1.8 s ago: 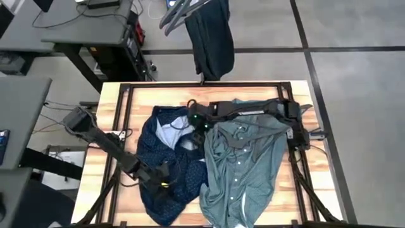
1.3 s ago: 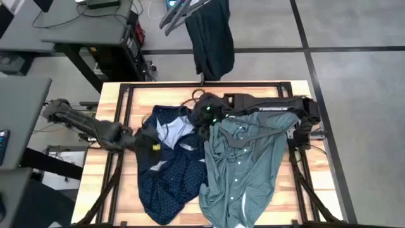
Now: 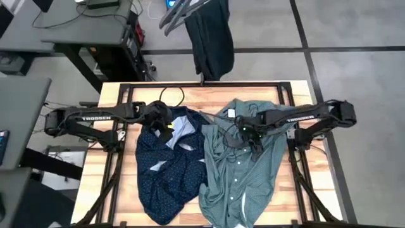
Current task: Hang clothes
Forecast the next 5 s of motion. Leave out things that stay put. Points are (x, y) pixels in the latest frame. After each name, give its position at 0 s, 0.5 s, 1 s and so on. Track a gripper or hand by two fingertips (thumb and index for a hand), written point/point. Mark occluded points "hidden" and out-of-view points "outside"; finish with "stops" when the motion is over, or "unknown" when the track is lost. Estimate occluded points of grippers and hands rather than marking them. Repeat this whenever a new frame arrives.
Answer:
gray clothes hanger: (237, 131) (234, 126) (232, 121) (229, 122) (229, 127) (229, 129) (228, 126) (225, 122) (223, 114) (221, 104) (222, 102)
left gripper: (164, 141)/(170, 136) (163, 141)/(171, 136) (163, 134)/(172, 129) (164, 127)/(180, 108) (173, 127)/(194, 101) (175, 130)/(200, 108) (174, 133)/(200, 112) (176, 134)/(202, 117) (175, 127)/(194, 114) (173, 118)/(184, 109) (172, 119)/(185, 107)
right gripper: (254, 159)/(261, 153) (253, 149)/(260, 147) (246, 139)/(251, 139) (238, 137)/(243, 137) (238, 141)/(243, 141) (239, 144)/(244, 142) (239, 143)/(250, 140) (238, 141)/(259, 135) (244, 124)/(261, 122) (252, 103)/(261, 108) (250, 102)/(257, 106)

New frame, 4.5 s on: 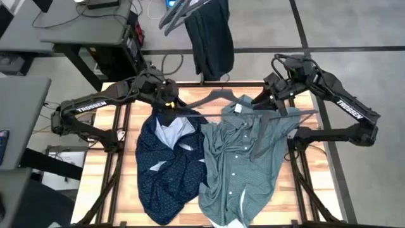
navy dotted shirt: (171, 163) (171, 163) (171, 163) (171, 163) (171, 163) (171, 163) (171, 161) (171, 160) (172, 157) (171, 151) (165, 144)
gray clothes hanger: (221, 104) (222, 102) (222, 100) (222, 97) (224, 97) (222, 98) (217, 103) (212, 107) (197, 113) (179, 113) (168, 111)
left gripper: (173, 118)/(184, 109) (172, 119)/(185, 107) (170, 119)/(187, 105) (164, 119)/(184, 102) (156, 111)/(164, 101) (157, 114)/(164, 102) (158, 111)/(163, 104) (159, 109)/(162, 105) (159, 105)/(162, 102) (162, 101)/(166, 98) (165, 104)/(168, 102)
right gripper: (252, 103)/(261, 108) (250, 102)/(257, 106) (248, 101)/(254, 104) (247, 100)/(252, 103) (249, 100)/(253, 102) (248, 101)/(252, 104) (241, 105)/(245, 108) (234, 109)/(238, 111) (218, 117)/(223, 119) (201, 119)/(205, 123) (189, 120)/(192, 124)

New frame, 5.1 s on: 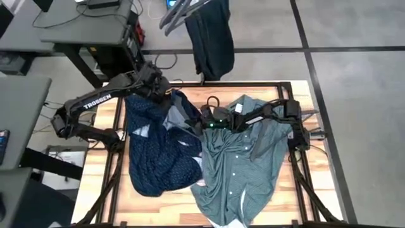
navy dotted shirt: (164, 142) (162, 141) (161, 142) (160, 142) (160, 142) (159, 142) (158, 142) stops
gray clothes hanger: (166, 111) (163, 111) (162, 112) (161, 112) (160, 113) (159, 113) (155, 113) (153, 112) (153, 113) (152, 116) (149, 116)
left gripper: (165, 105)/(169, 103) (156, 108)/(165, 99) (147, 109)/(158, 98) (139, 110)/(149, 98) (135, 112)/(144, 103) (141, 117)/(150, 111) (144, 119)/(149, 115) (140, 118)/(145, 115) (138, 120)/(144, 118) (137, 124)/(143, 121) (135, 125)/(140, 123)
right gripper: (187, 121)/(190, 125) (185, 120)/(189, 124) (185, 120)/(188, 124) (184, 120)/(187, 124) (184, 121)/(187, 125) (182, 120)/(185, 124) (183, 115)/(189, 122) (190, 108)/(202, 121) (198, 111)/(209, 121) (194, 122)/(200, 129) (193, 124)/(197, 127)

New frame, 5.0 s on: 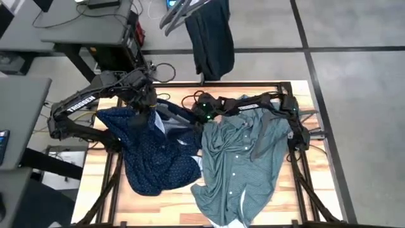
navy dotted shirt: (155, 142) (156, 134) (161, 125) (166, 116) (173, 118) (175, 120) (180, 119) (185, 114) (186, 113) (184, 106) (184, 102)
gray clothes hanger: (149, 116) (148, 108) (153, 101) (158, 94) (165, 94) (167, 94) (170, 91) (173, 87) (175, 86) (174, 77) (176, 72)
left gripper: (135, 125)/(140, 123) (139, 117)/(144, 114) (141, 109)/(147, 106) (144, 102)/(149, 99) (141, 106)/(147, 103) (143, 107)/(149, 104) (145, 107)/(151, 103) (146, 109)/(153, 103) (145, 113)/(155, 103) (141, 102)/(149, 95) (138, 96)/(147, 88)
right gripper: (193, 124)/(197, 127) (202, 104)/(208, 109) (207, 98)/(211, 106) (211, 91)/(215, 103) (212, 80)/(216, 93) (205, 85)/(211, 98) (209, 86)/(213, 92) (211, 83)/(214, 88) (212, 83)/(215, 87) (214, 78)/(216, 82) (217, 74)/(219, 78)

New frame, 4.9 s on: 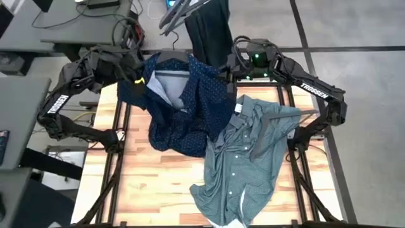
navy dotted shirt: (182, 101) (189, 103) (196, 101) (202, 65) (205, 50) (203, 46) (200, 46) stops
gray clothes hanger: (174, 70) (184, 79) (189, 75) (199, 26) (202, 7) (200, 5) (199, 6) (200, 8) stops
left gripper: (138, 94)/(145, 89) (140, 102)/(153, 84) (125, 102)/(147, 84) (126, 98)/(152, 79) (135, 96)/(156, 78) (144, 91)/(161, 75) (150, 86)/(163, 71) (164, 70)/(172, 59) (177, 54)/(182, 46) (179, 50)/(183, 42) (181, 45)/(185, 38)
right gripper: (215, 74)/(217, 79) (225, 73)/(227, 78) (228, 72)/(231, 76) (239, 39)/(241, 43) (238, 21)/(241, 25) (234, 12)/(237, 16) (237, 9)/(240, 15) (244, 14)/(247, 24) (251, 19)/(254, 34) (251, 21)/(255, 36) (251, 24)/(256, 38)
hand on the right: outside outside outside outside (282, 210)/(295, 192) (272, 183)/(285, 166) (276, 182)/(294, 164) (282, 195)/(301, 174) (288, 207)/(308, 184) (289, 208)/(308, 185) (291, 209)/(309, 186)

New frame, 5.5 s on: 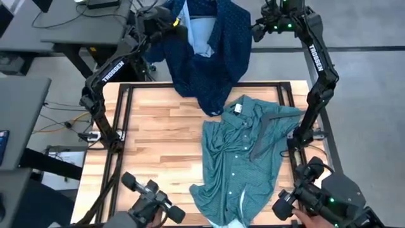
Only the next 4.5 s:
navy dotted shirt: (201, 48) (205, 48) (208, 48) (206, 48) (204, 48) (204, 48) (207, 46) (213, 44) (207, 42) (206, 41)
gray clothes hanger: (201, 11) (203, 12) (205, 13) (203, 13) (201, 13) (202, 12) (207, 9) (213, 7) (207, 8) (206, 10)
left gripper: (183, 41)/(187, 34) (185, 58)/(189, 51) (185, 72)/(189, 65) (172, 76)/(178, 68) (160, 80)/(167, 72) (152, 84)/(161, 75) (149, 88)/(162, 79) (149, 90)/(160, 79) (152, 92)/(160, 81) (154, 97)/(163, 86)
right gripper: (252, 26)/(256, 41) (253, 26)/(258, 40) (251, 30)/(256, 42) (236, 46)/(240, 57) (220, 61)/(224, 71) (216, 62)/(220, 71) (229, 41)/(233, 49) (239, 31)/(242, 38) (231, 48)/(235, 55) (209, 70)/(213, 78)
hand on the right: (292, 210)/(309, 187) (293, 210)/(310, 187) (294, 210)/(310, 187) outside outside outside (248, 163)/(263, 152) (255, 163)/(270, 151) (252, 186)/(264, 169) (226, 217)/(238, 201)

